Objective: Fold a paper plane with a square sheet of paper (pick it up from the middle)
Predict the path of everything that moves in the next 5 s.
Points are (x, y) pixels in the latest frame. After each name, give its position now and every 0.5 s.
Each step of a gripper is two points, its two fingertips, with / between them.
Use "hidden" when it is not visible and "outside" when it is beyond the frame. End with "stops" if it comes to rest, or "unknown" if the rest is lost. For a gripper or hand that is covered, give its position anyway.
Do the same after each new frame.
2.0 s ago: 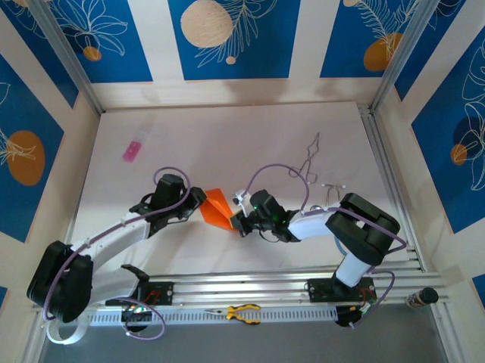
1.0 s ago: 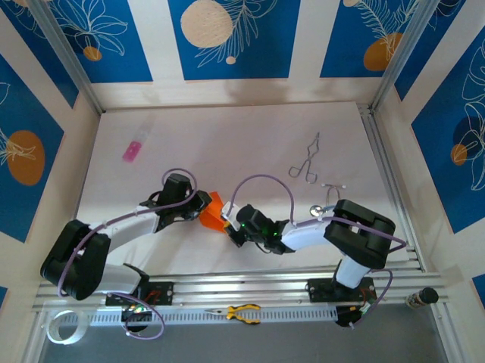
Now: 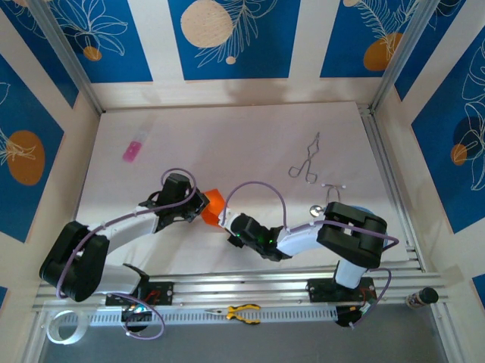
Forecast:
robot's left gripper: (208, 202)/(208, 202) (204, 204)/(209, 198) (197, 203)/(204, 196) (198, 203)/(204, 197) (199, 203)/(204, 199) (200, 203)/(205, 198) (203, 202)/(205, 199) (208, 204)/(209, 203) (207, 212)/(208, 211) stops

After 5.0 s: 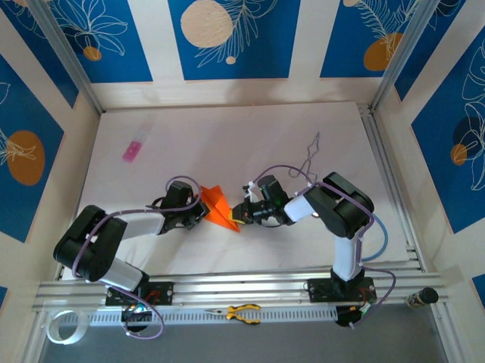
robot's left gripper: (207, 212)/(208, 211) (207, 212)/(208, 211) (218, 199)/(219, 199) (221, 201)/(222, 201) stops
robot's right gripper: (230, 217)/(230, 217) (230, 217)/(230, 217) (229, 218)/(229, 218) (229, 218)/(229, 218) (229, 218)/(229, 218) (229, 218)/(229, 218) (228, 218)/(230, 219) (232, 225)/(234, 225) (233, 226)/(235, 226) (236, 228)/(238, 229) (237, 230)/(239, 230)

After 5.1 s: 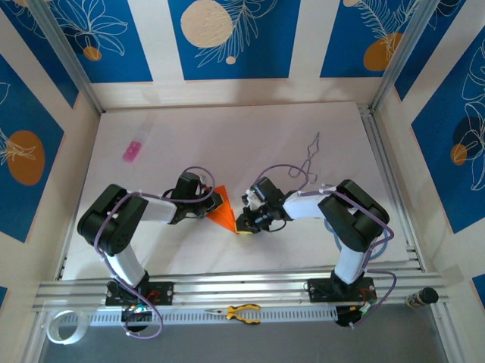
robot's right gripper: (237, 230)/(238, 231) (237, 232)/(238, 232) (238, 233)/(240, 233) (239, 226)/(240, 226) (223, 216)/(224, 216) (227, 224)/(227, 224) (231, 228)/(231, 228) (237, 232)/(237, 232) (250, 219)/(250, 219) (251, 215)/(252, 215) (235, 220)/(235, 220)

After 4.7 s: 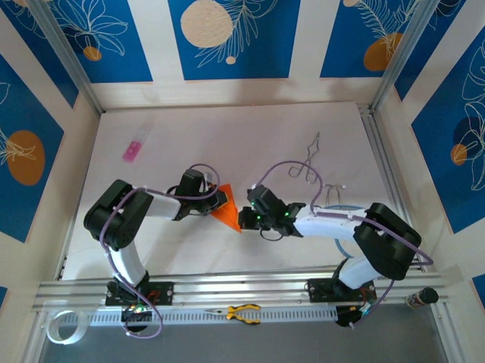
robot's left gripper: (227, 201)/(227, 200) (227, 201)/(228, 201) (228, 201)/(228, 201) (228, 201)/(228, 201) (228, 201)/(228, 201) (228, 201)/(228, 200) (228, 200)/(228, 200) (227, 200)/(227, 200) (231, 208)/(231, 208) (229, 204)/(229, 204) (215, 189)/(215, 189)
robot's right gripper: (242, 218)/(242, 218) (232, 222)/(233, 222) (233, 217)/(233, 217) (232, 219)/(232, 219) (241, 228)/(241, 229) (231, 210)/(231, 210) (231, 214)/(231, 214) (234, 215)/(234, 215) stops

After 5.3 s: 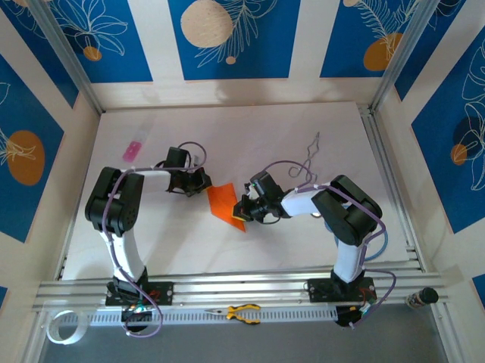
robot's left gripper: (211, 185)/(211, 185) (214, 176)/(214, 176) (222, 193)/(222, 193) stops
robot's right gripper: (235, 215)/(235, 215) (235, 215)/(235, 216) (235, 216)/(235, 216) (227, 205)/(227, 205) (230, 215)/(230, 215) (246, 229)/(247, 229) (248, 230)/(252, 231) (247, 230)/(251, 232) (245, 228)/(249, 230) (241, 223)/(245, 225) (242, 222)/(244, 224)

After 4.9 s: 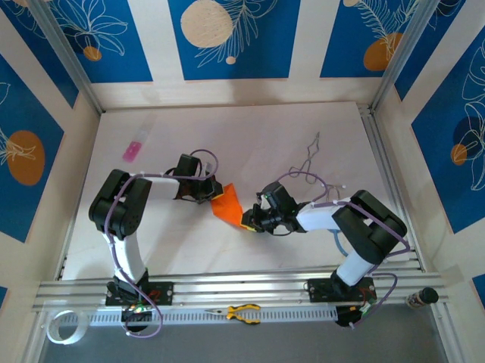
orange folded paper: (227, 206) (227, 206) (227, 206) (229, 206) (240, 197) (249, 178) (253, 171) (248, 182) (238, 201) stops
robot's left gripper: (223, 194)/(223, 193) (223, 194)/(223, 193) (217, 194)/(223, 190) (204, 188)/(214, 184) (192, 186)/(201, 183) (179, 184)/(191, 180) (170, 190)/(183, 184) (157, 196)/(172, 188) (153, 198)/(169, 189) (177, 197)/(190, 191) (198, 197)/(206, 191)
robot's right gripper: (242, 222)/(244, 224) (243, 223)/(243, 223) (243, 223)/(243, 224) (246, 225)/(246, 225) (253, 215)/(254, 215) (263, 196)/(263, 196) (271, 192)/(271, 192) (267, 200)/(267, 200) (239, 223)/(245, 218) (250, 205)/(251, 205) (244, 214)/(244, 214)

